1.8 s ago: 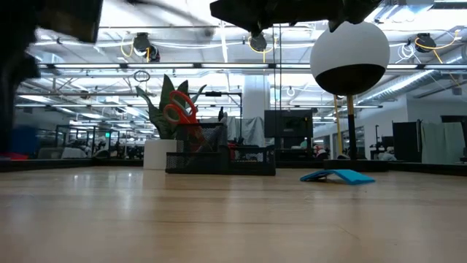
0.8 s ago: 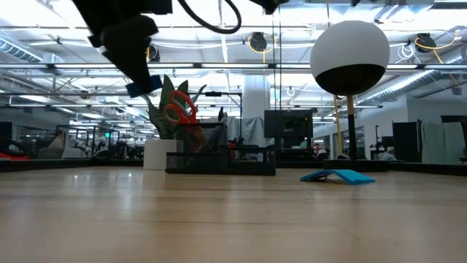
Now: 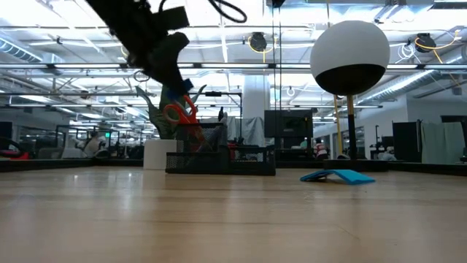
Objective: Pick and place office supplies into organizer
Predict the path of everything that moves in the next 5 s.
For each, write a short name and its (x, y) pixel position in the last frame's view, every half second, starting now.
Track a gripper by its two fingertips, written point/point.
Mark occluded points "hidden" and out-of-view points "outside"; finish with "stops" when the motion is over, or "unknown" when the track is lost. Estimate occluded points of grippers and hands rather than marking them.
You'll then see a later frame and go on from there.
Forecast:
small blue block: (180, 90) (184, 102) (188, 114) (189, 125) (193, 140) (194, 138) (195, 136) (193, 133) (191, 132) (189, 132) (188, 133)
red-handled scissors: (187, 120) (187, 120) (187, 120) (188, 121) (191, 121) (194, 120) (196, 120) (197, 120) (196, 121) (194, 124) (192, 126)
robot's left gripper: (184, 91)/(186, 91) (196, 107)/(197, 107) (195, 115)/(195, 115) (196, 124)/(197, 125) (199, 141)/(199, 141) (199, 141)/(201, 142) (198, 138)/(201, 140) (201, 129)/(205, 131) (199, 129)/(205, 130) (194, 130)/(202, 132) (201, 125)/(205, 126)

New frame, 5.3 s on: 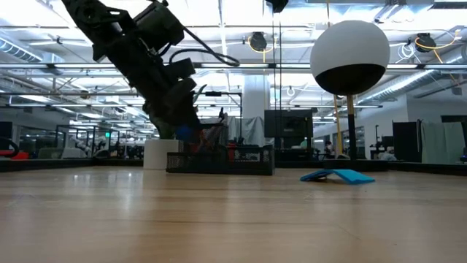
robot's left gripper: (192, 129)/(202, 129) (197, 127)/(208, 125) (196, 121)/(200, 122) (166, 109)/(161, 108) (142, 107)/(126, 104) (126, 98)/(101, 91) (60, 100)/outside outside outside outside outside

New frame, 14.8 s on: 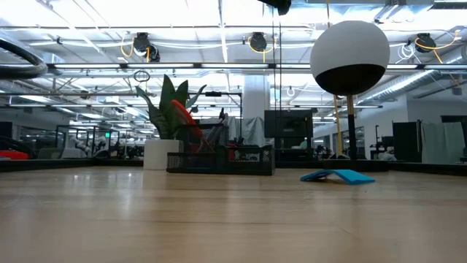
small black clip: hidden hidden hidden (29, 170) (119, 119) (161, 68) (169, 84) (178, 107) (190, 122) (197, 124) (196, 125)
robot's left gripper: outside outside outside (33, 172)/(34, 172) (123, 124)/(127, 122) (165, 67)/(169, 64) (174, 81)/(177, 80) (182, 104)/(185, 105) (194, 119)/(197, 119) (202, 120)/(204, 119) (203, 121)/(205, 120)

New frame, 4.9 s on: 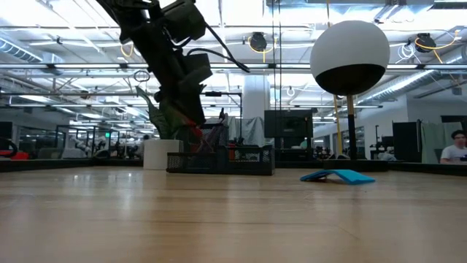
robot's left gripper: (202, 121)/(204, 121) (202, 121)/(205, 121) (199, 123)/(204, 122) (200, 123)/(205, 122) (208, 118)/(212, 114) (223, 98)/(227, 91) (206, 50)/(207, 42) (190, 34)/(191, 26) (175, 30)/(176, 23) (175, 28)/(176, 21) (171, 33)/(172, 26)

